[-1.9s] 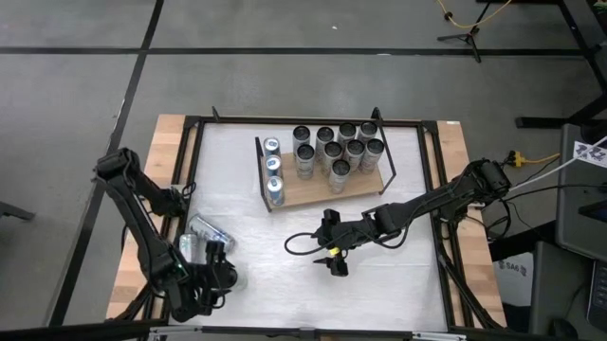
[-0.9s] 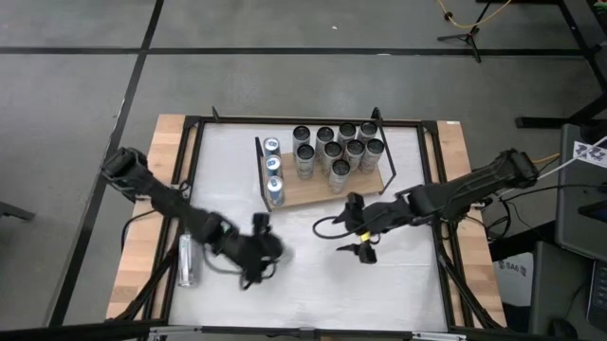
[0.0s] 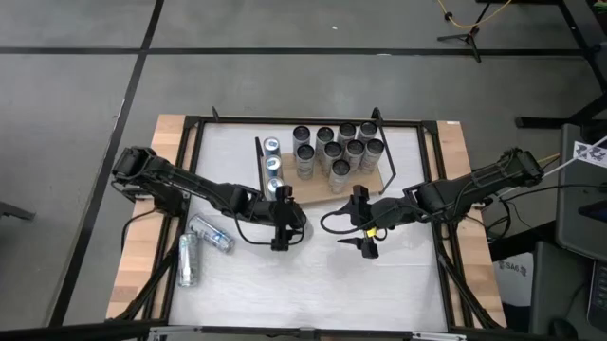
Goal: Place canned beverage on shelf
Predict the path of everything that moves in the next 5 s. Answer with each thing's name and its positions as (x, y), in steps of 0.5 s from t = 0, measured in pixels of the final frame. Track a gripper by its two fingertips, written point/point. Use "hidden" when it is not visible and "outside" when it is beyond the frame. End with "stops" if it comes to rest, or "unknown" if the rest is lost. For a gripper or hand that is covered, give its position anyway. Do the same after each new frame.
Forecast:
silver can with black lid: (298, 225) (300, 227) (302, 228) (302, 228) (302, 228) (302, 228) (302, 228) (302, 228) (302, 228) (325, 227) (348, 222)
robot's left gripper: (302, 214)/(302, 230) (303, 215)/(303, 234) (304, 214)/(303, 234) (305, 214)/(304, 234) (301, 201)/(301, 222) (275, 185)/(275, 207) (269, 182)/(269, 204) stops
robot's right gripper: (337, 241)/(335, 215) (337, 241)/(334, 215) (337, 241)/(334, 215) (337, 241)/(334, 215) (327, 238)/(326, 212) (305, 230)/(304, 205) (296, 232)/(296, 208) (295, 233)/(295, 210) (296, 234)/(295, 213) (304, 236)/(303, 220) (347, 230)/(345, 212)

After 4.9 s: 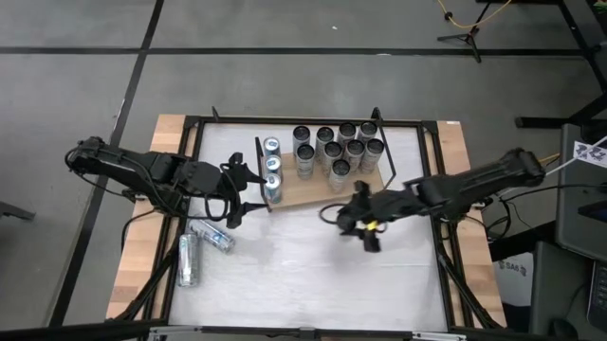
silver can with black lid: (344, 226) (364, 204) (377, 187) (379, 176) (377, 176) stops
robot's right gripper: (338, 233)/(336, 215) (366, 212)/(367, 194) (371, 189)/(373, 173) (374, 177)/(376, 162) (372, 177)/(375, 163) (371, 177)/(374, 161) (371, 175)/(375, 159) stops

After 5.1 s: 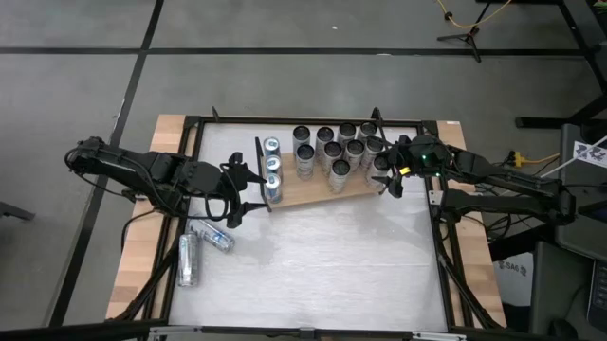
silver can with black lid: (211, 233) (211, 233) (211, 233) (211, 233) (211, 233) hidden hidden (211, 233) (214, 233) (219, 232) (227, 232)
robot's left gripper: (267, 182)/(268, 204) (267, 182)/(268, 204) (267, 182)/(268, 204) (259, 191)/(261, 210) (225, 201)/(230, 218) (222, 216)/(221, 236) (210, 219)/(204, 238) (195, 217)/(190, 235) (209, 217)/(205, 233) (216, 218)/(213, 234) (225, 220)/(222, 235)
robot's right gripper: (371, 177)/(376, 155) (370, 174)/(376, 152) (371, 178)/(372, 156) (369, 192)/(365, 170) (366, 210)/(361, 186) (355, 222)/(349, 198) (349, 224)/(344, 201) stops

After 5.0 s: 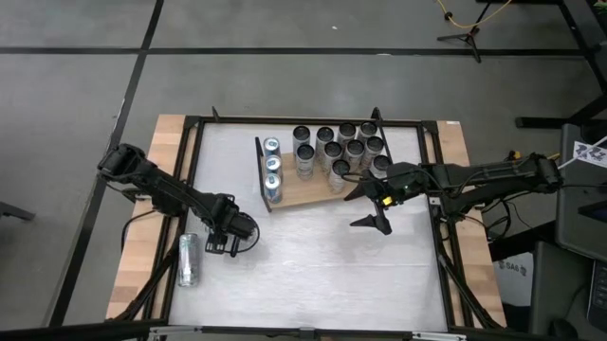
silver can with black lid: (227, 232) (229, 232) hidden hidden (237, 230) (235, 231) (232, 232) (229, 245) (226, 258) (206, 266) (194, 269)
robot's left gripper: (225, 220)/(222, 235) (228, 219)/(225, 235) (228, 218)/(226, 238) (223, 216)/(222, 235) (219, 215)/(218, 234) (219, 219)/(219, 236) (211, 217)/(211, 232) (211, 231)/(214, 247) (202, 262)/(213, 272) (180, 277)/(196, 285) (175, 273)/(191, 280)
robot's right gripper: (349, 225)/(344, 201) (349, 225)/(344, 201) (349, 225)/(344, 201) (349, 224)/(344, 201) (349, 224)/(344, 201) (349, 224)/(344, 201) (349, 224)/(344, 201) (337, 220)/(333, 197) (329, 239)/(322, 215) (333, 251)/(324, 226) (333, 250)/(324, 226)

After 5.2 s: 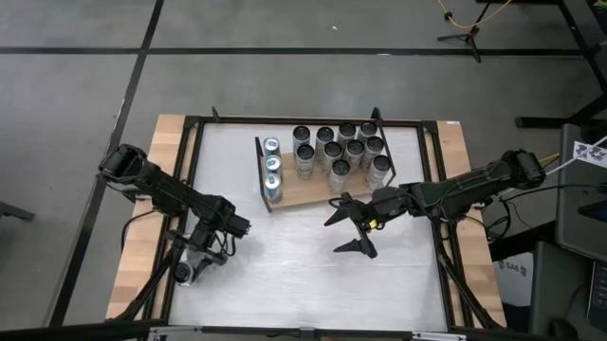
robot's left gripper: (174, 272)/(190, 280) (171, 270)/(190, 280) (173, 270)/(192, 278) (174, 269)/(192, 278) (174, 269)/(192, 278) (176, 266)/(193, 276) (176, 266)/(193, 276) (181, 262)/(198, 271) (185, 257)/(202, 266) stops

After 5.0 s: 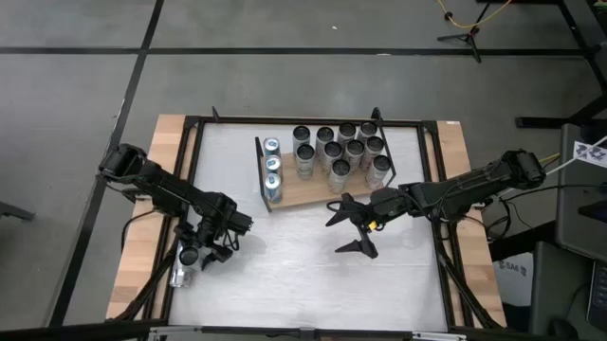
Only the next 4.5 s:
robot's left gripper: (186, 259)/(202, 269) (189, 254)/(204, 264) (191, 251)/(206, 261) (188, 249)/(208, 263) (196, 233)/(216, 249) (193, 232)/(217, 245) (175, 259)/(205, 259) (172, 262)/(202, 258) (174, 257)/(204, 254) (176, 255)/(205, 252)

